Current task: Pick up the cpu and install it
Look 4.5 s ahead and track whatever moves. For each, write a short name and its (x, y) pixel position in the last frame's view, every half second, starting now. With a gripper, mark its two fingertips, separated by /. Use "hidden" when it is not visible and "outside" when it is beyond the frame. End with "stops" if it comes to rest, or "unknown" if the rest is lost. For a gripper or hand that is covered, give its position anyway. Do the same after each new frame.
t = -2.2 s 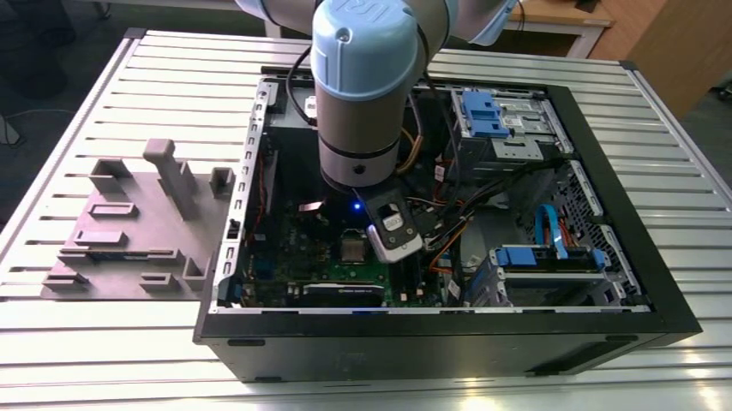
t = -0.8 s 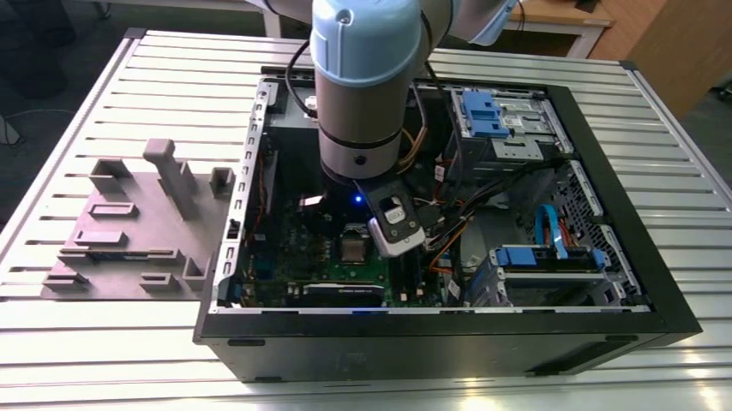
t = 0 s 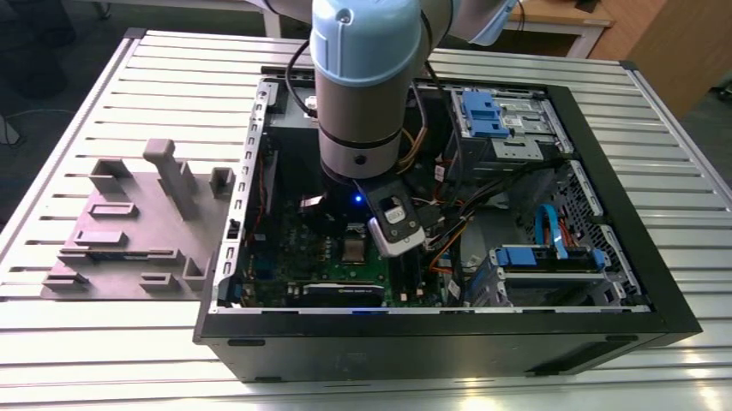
gripper: (374, 252)/(345, 253) (366, 253)/(353, 253) (360, 253)/(359, 253) (360, 253)/(360, 253) (359, 255)/(359, 255) (359, 255)/(359, 255) (359, 256)/(359, 256) (359, 256)/(359, 256) (360, 253)/(359, 253) (360, 248)/(360, 248)

